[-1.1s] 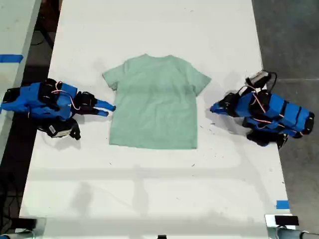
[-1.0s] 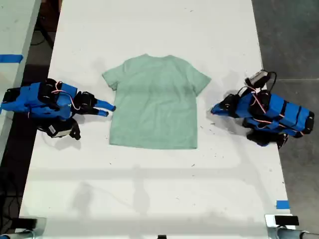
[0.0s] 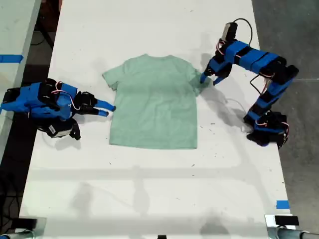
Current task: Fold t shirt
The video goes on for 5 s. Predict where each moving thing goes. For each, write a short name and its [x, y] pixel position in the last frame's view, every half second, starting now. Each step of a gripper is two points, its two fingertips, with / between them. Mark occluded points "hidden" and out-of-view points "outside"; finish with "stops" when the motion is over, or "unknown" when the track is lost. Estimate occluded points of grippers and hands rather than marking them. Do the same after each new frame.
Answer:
robot's right gripper: [213, 80]/[222, 82] [211, 80]/[213, 81] [180, 73]/[181, 74] [162, 83]/[166, 82] [186, 80]/[187, 80] [210, 113]/[210, 113] [211, 115]/[211, 116] stops

